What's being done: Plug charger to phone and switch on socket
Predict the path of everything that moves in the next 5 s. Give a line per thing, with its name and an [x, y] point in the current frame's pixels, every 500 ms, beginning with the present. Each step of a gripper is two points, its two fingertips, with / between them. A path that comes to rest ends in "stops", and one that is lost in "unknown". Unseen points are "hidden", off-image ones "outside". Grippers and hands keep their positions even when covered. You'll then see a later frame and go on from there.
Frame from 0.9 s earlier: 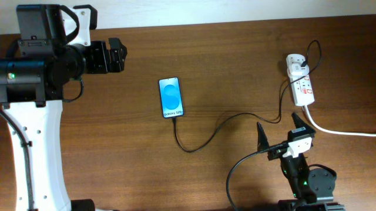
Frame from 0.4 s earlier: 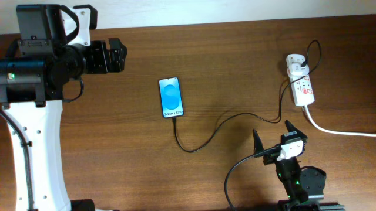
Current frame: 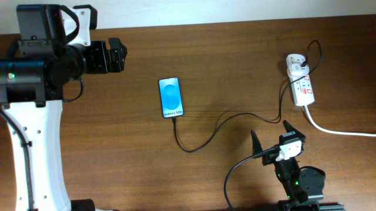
robot's left gripper: [91, 53]/[125, 51] [91, 54]/[125, 52] [81, 55]/[118, 55] [89, 93]/[125, 98] [99, 123]/[133, 129] [99, 128]/[133, 133] [105, 132]/[136, 138] stops

